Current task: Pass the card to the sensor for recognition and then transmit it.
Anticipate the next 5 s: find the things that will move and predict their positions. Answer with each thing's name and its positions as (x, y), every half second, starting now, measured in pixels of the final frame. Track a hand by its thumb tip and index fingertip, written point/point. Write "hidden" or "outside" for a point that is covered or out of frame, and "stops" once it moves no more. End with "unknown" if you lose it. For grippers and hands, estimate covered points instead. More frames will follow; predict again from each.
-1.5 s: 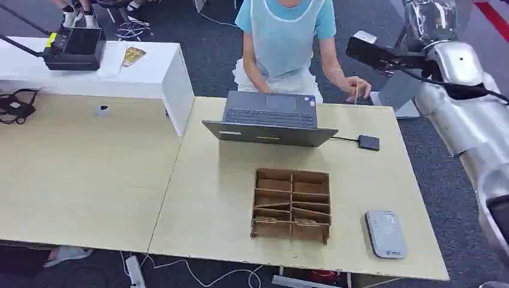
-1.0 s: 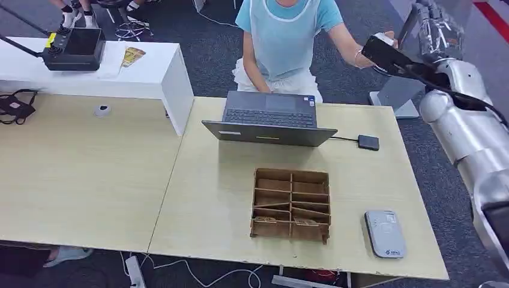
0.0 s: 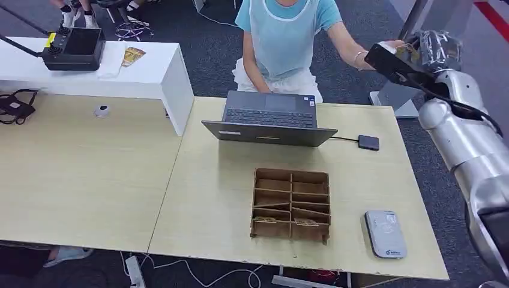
yellow printed card: (409, 53) (422, 81) (435, 110) (462, 170) (474, 215) (449, 226) (418, 238) (404, 237) (401, 231) (400, 228) (403, 223)
five-fingered robot hand: (411, 56)/(410, 43) (430, 86)/(432, 75) (449, 115)/(455, 107) (482, 173)/(487, 165) (496, 216)/(498, 207) (467, 226)/(469, 218) (434, 238)/(433, 229) (419, 237)/(418, 229) (415, 231)/(415, 225) (413, 228)/(414, 221) (416, 223)/(417, 217)
human hand: (401, 43)/(404, 51) (371, 71)/(375, 76) (341, 99)/(345, 101) (328, 111)/(332, 111) stops

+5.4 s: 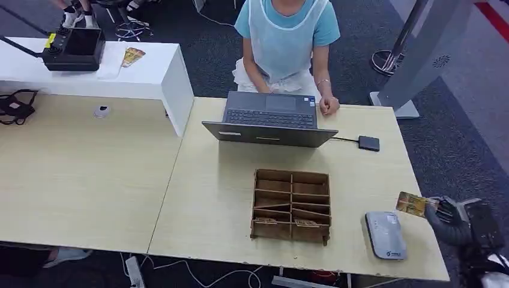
yellow printed card: (414, 204) (388, 166) (363, 128) (337, 89) (334, 89) hidden hidden (335, 111) stops
five-fingered robot hand: (428, 207)/(429, 200) (400, 169)/(399, 160) (372, 131)/(369, 120) (344, 93)/(339, 80) (340, 93)/(336, 79) (349, 93)/(363, 50) (359, 102)/(386, 55) (375, 143)/(399, 127) (375, 192)/(417, 180) (375, 241)/(434, 234) (375, 245)/(433, 228)
human hand: (325, 111)/(330, 111) (326, 104)/(332, 106) (327, 97)/(333, 100) (328, 91)/(335, 95) (328, 88)/(335, 93) (329, 96)/(337, 99) (331, 105)/(339, 106) (332, 109)/(340, 110) stops

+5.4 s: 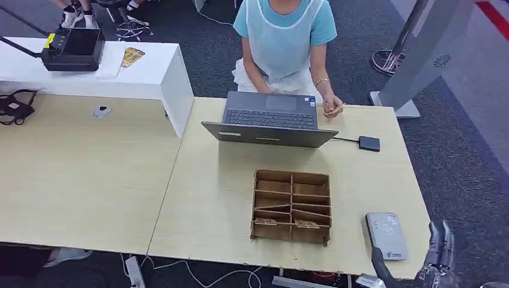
five-fingered robot hand: (375, 249)/(432, 223) (371, 251)/(407, 215) (361, 250)/(390, 211) (345, 249)/(368, 208) (325, 249)/(340, 208) (317, 251)/(328, 208) (320, 247)/(330, 206) (317, 250)/(325, 209) (314, 254)/(321, 213) (312, 253)/(318, 212) (310, 251)/(316, 210)

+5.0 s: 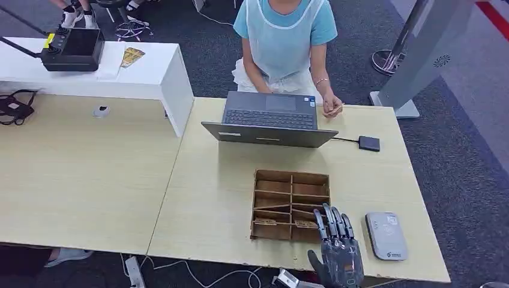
yellow printed card: (306, 225) (306, 225) (306, 225) (306, 225) (306, 225) (304, 225) (302, 226) (299, 227) (299, 224) (300, 219) (302, 215)
five-fingered robot hand: (310, 251)/(316, 210) (306, 250)/(310, 208) (305, 246)/(308, 207) (307, 243)/(309, 205) (309, 239)/(312, 205) (308, 237)/(311, 210) (306, 237)/(307, 216) (305, 236)/(304, 223) (305, 233)/(304, 224) (307, 229)/(306, 221) (309, 225)/(309, 218)

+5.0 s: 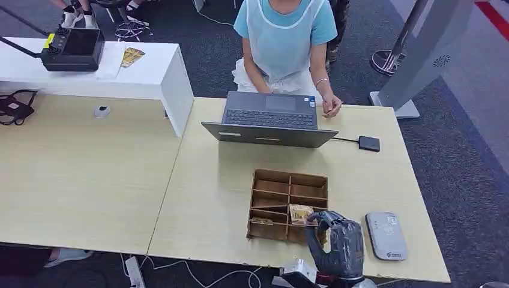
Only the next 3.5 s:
yellow printed card: (333, 110) (333, 109) (334, 108) (337, 108) (342, 107) (344, 108) stops
yellow printed card: (302, 215) (309, 199) (316, 156) (323, 119) (333, 94) (337, 88) (339, 97) (341, 105)
five-fingered robot hand: (309, 225)/(309, 218) (317, 213)/(317, 205) (326, 170)/(325, 161) (333, 128)/(333, 118) (341, 96)/(343, 86) (356, 82)/(372, 66) (376, 81)/(415, 55) (395, 81)/(457, 43)
human hand: (329, 110)/(338, 110) (329, 109)/(338, 109) (328, 109)/(338, 108) (329, 105)/(338, 106) (331, 99)/(339, 103) (332, 99)/(340, 103) (334, 102)/(343, 106) (335, 105)/(345, 108)

